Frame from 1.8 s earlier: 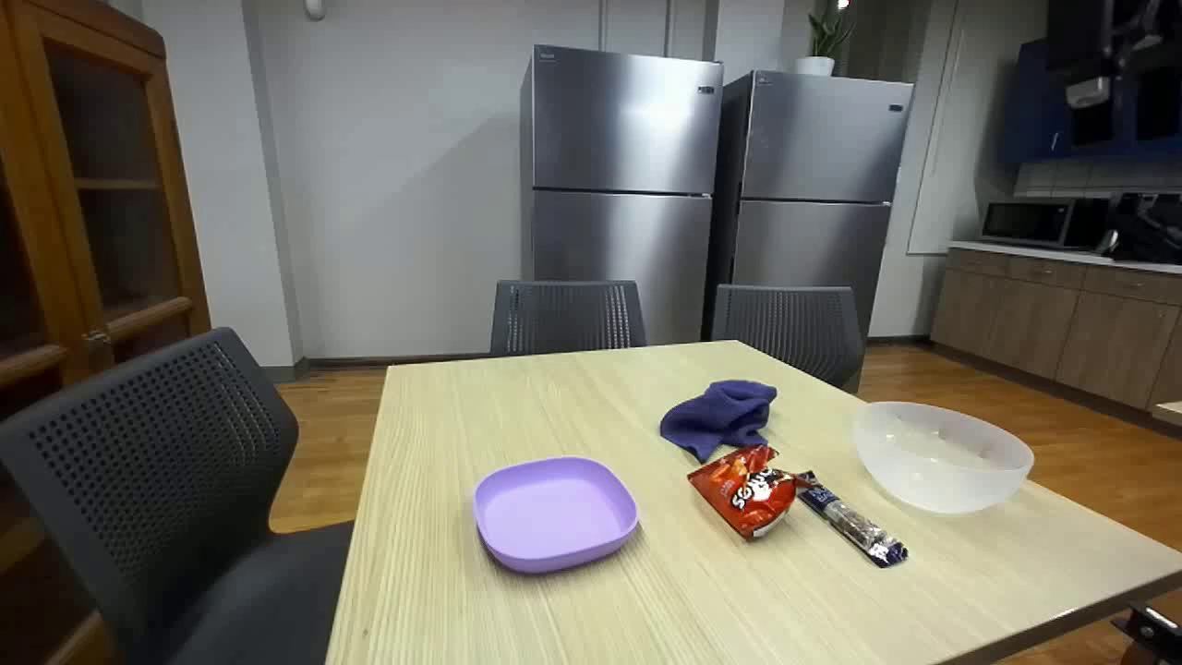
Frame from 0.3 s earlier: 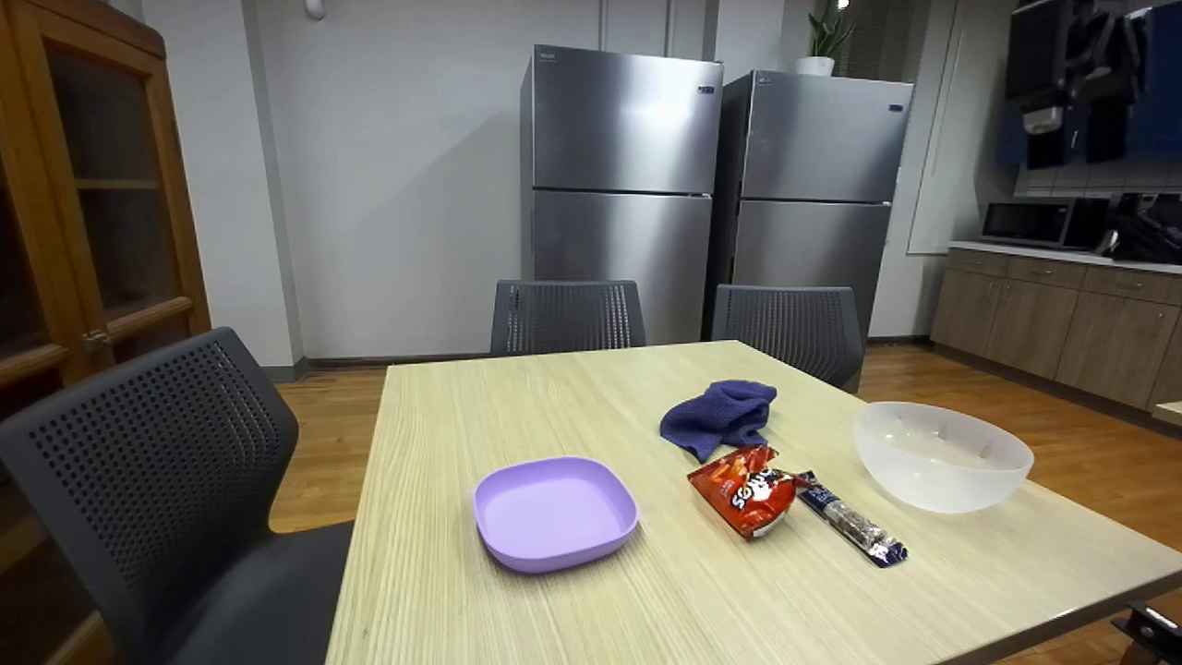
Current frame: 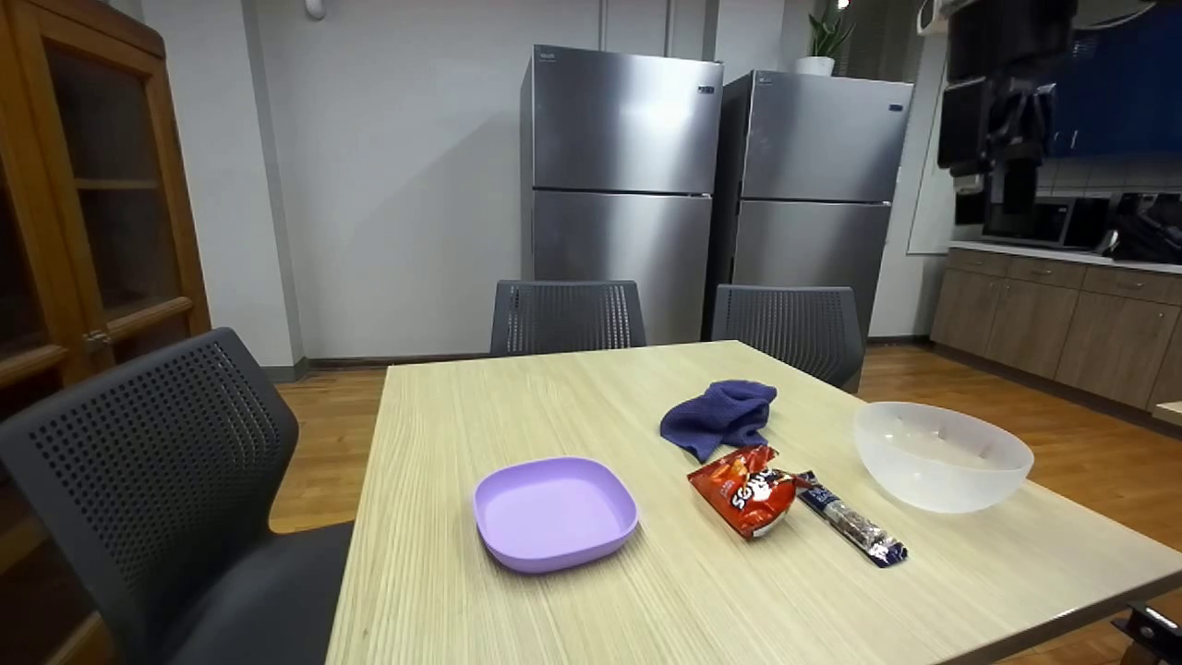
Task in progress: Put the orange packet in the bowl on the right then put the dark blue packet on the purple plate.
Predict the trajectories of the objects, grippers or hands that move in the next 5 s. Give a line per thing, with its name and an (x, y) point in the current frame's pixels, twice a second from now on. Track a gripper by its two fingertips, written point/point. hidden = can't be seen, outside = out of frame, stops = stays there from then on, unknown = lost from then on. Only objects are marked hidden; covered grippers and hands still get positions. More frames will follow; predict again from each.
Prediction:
gripper: (1013, 213)/(977, 223) (952, 272)/(917, 287) (934, 328)/(892, 341) (933, 357)/(890, 370) (934, 361)/(888, 373) (911, 399)/(837, 403) (860, 431)/(780, 430) (815, 442)/(737, 436) (806, 453)/(731, 450) (809, 460)/(738, 462) (808, 470)/(738, 469)

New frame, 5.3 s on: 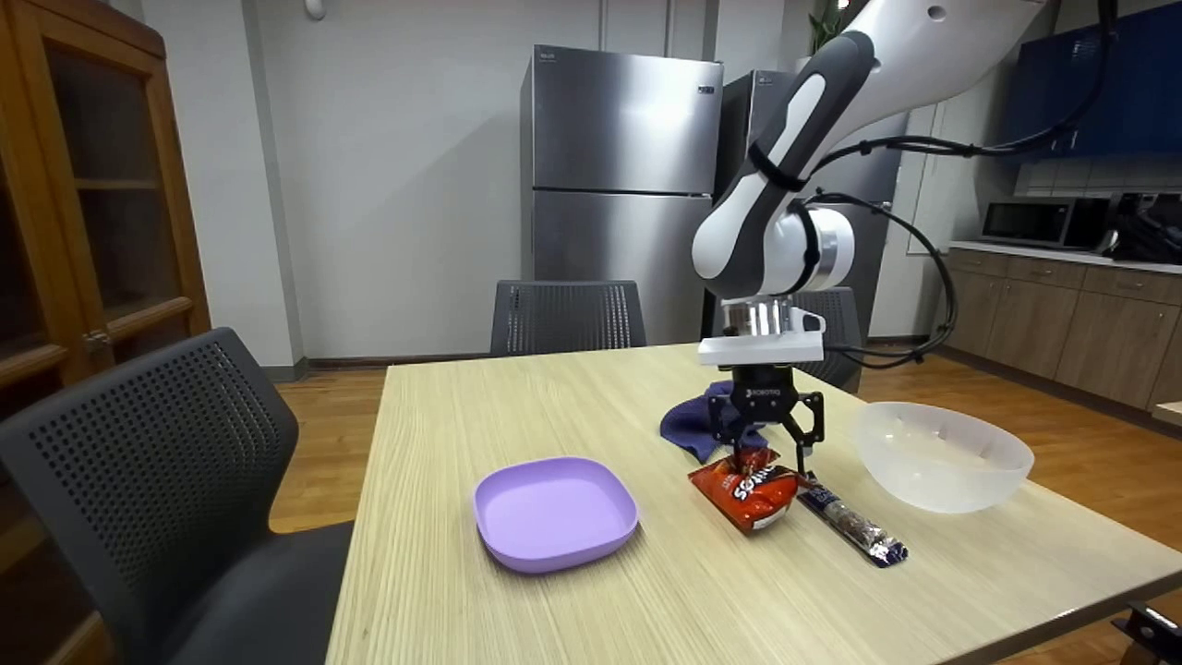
orange Doritos packet: (748, 490) (750, 491) (753, 482) (756, 459) (775, 425) (807, 397) (844, 375) (883, 379) (903, 388) (918, 406) (927, 424)
gripper: (801, 474)/(742, 473) (777, 481)/(758, 480) (766, 480)/(765, 480) (762, 448)/(761, 448) (783, 411)/(783, 411) (815, 378)/(815, 378) (854, 362)/(853, 362) (894, 366)/(893, 366) (914, 377)/(913, 377) (931, 392)/(930, 391) (936, 407)/(935, 407)

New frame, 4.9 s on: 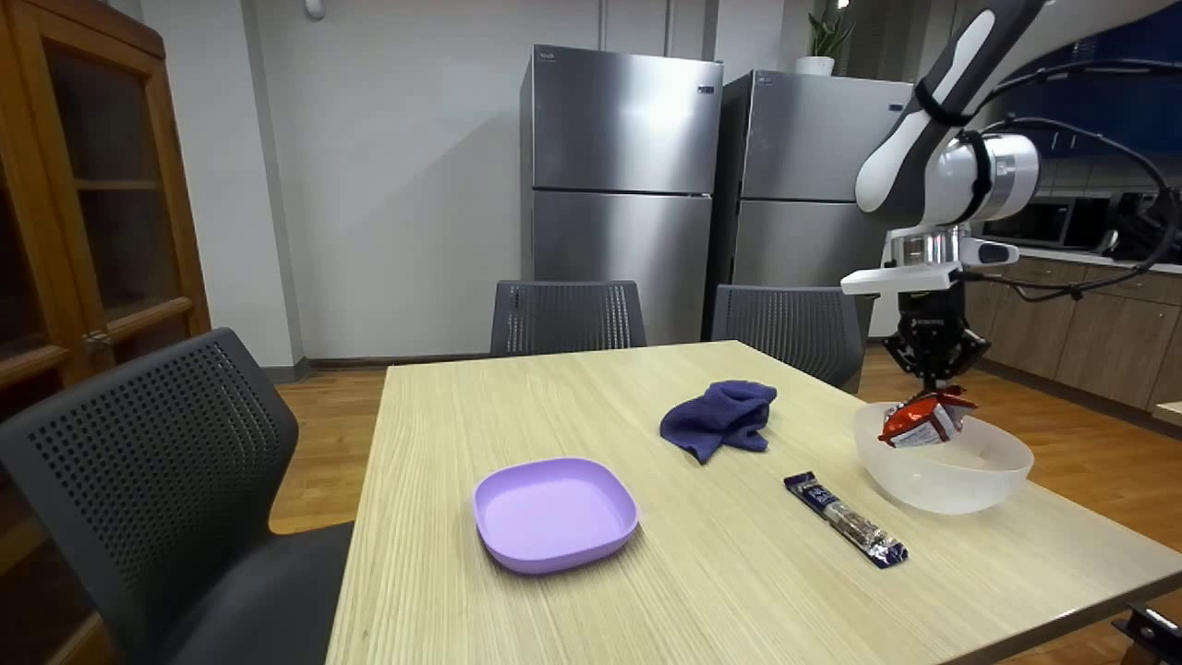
orange Doritos packet: (925, 419) (939, 452) (947, 471) stops
gripper: (936, 405)/(935, 405) (942, 405)/(923, 403) (946, 373)/(888, 367) (941, 358)/(866, 354) (942, 360)/(866, 355) (942, 360)/(866, 356) (937, 360)/(863, 354) (907, 372)/(837, 360) (887, 381)/(816, 371) (878, 401)/(804, 394) (870, 419)/(797, 414)

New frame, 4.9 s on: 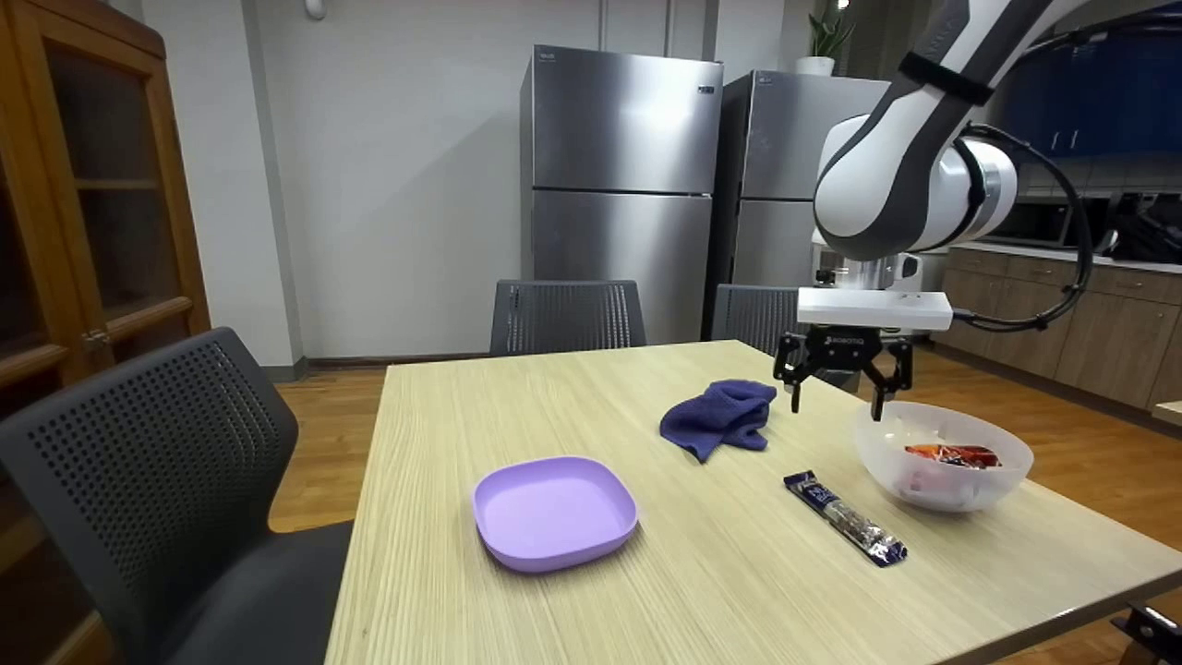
dark blue snack bar packet: (844, 517) (844, 517) (844, 517) (844, 517) (844, 517) (844, 517) (843, 516) (838, 500) (828, 467) (813, 430) (786, 417)
gripper: (871, 416)/(798, 411) (866, 441)/(793, 438) (867, 473)/(794, 472) (879, 493)/(805, 494) (876, 501)/(804, 501) (877, 510)/(805, 509) (852, 513)/(817, 513) (843, 508)/(826, 508) (832, 462)/(815, 460) (818, 430)/(801, 427) (794, 412)/(778, 409)

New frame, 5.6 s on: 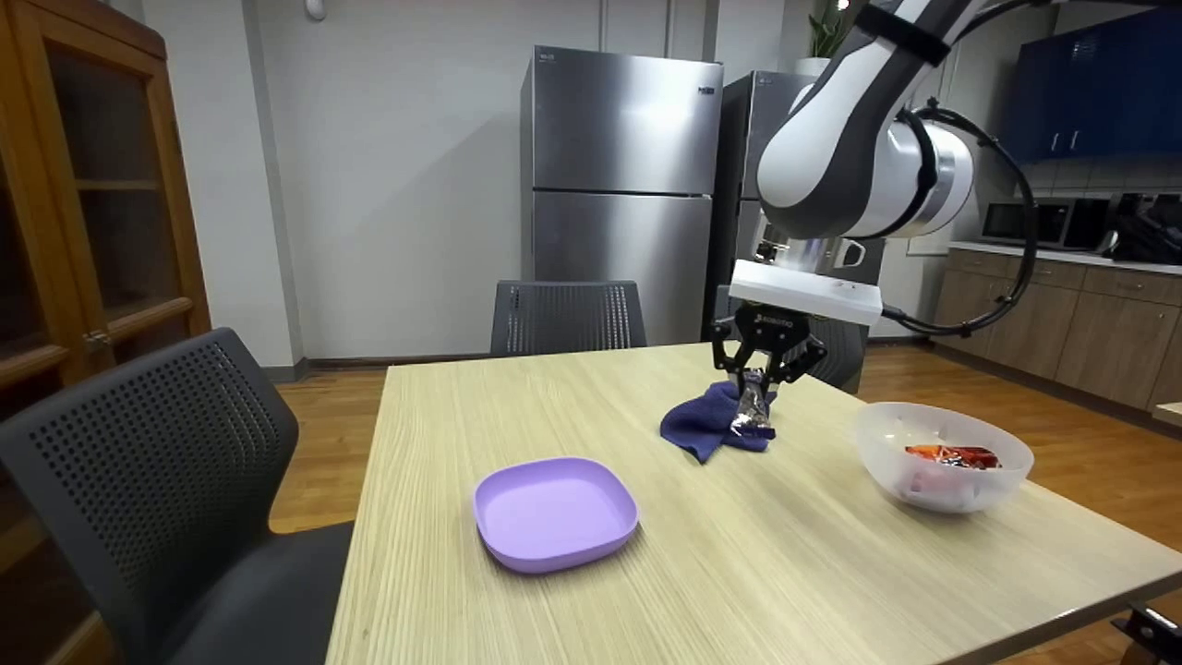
dark blue snack bar packet: (754, 403) (714, 398) (670, 392) (619, 393) (576, 407) (551, 436) (534, 458) (540, 483) (545, 491) (548, 510) (549, 512)
gripper: (755, 403)/(739, 399) (722, 403)/(705, 399) (685, 391)/(668, 387) (631, 392)/(614, 387) (597, 406)/(581, 401) (572, 435)/(557, 431) (556, 458)/(541, 453) (564, 480)/(549, 476) (569, 489)/(554, 486) (580, 485)/(533, 475) (597, 457)/(530, 445)

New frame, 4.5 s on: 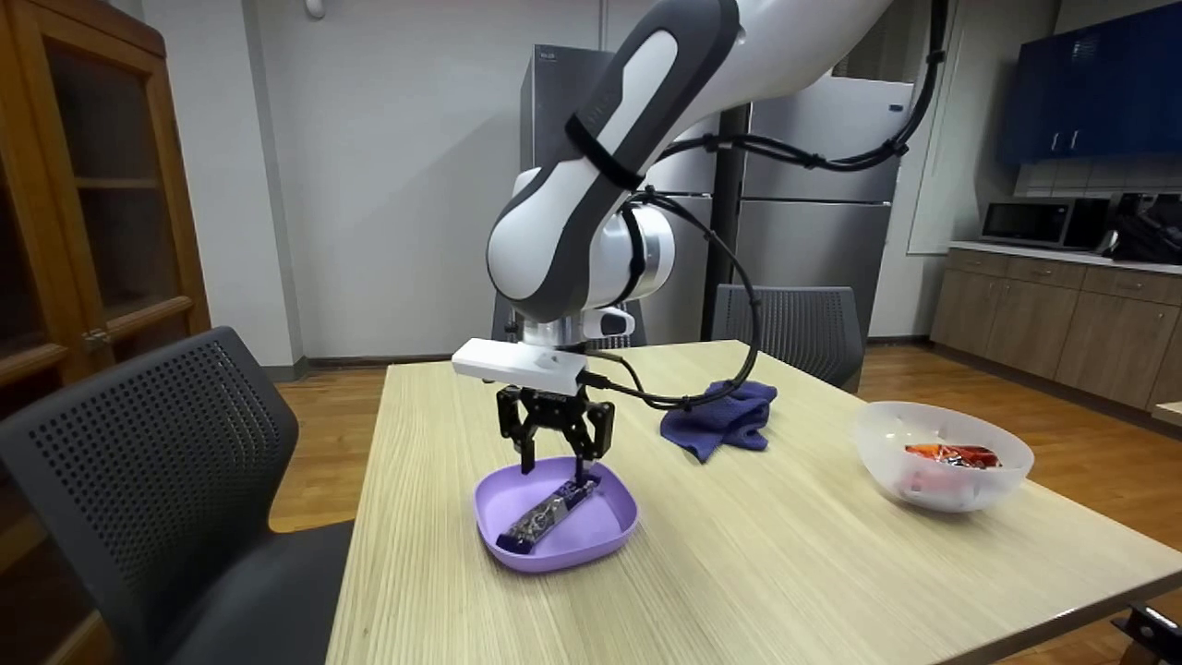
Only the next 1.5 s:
gripper: (580, 483)/(531, 473) (599, 455)/(532, 444) (653, 431)/(580, 426) (712, 413)/(636, 412)

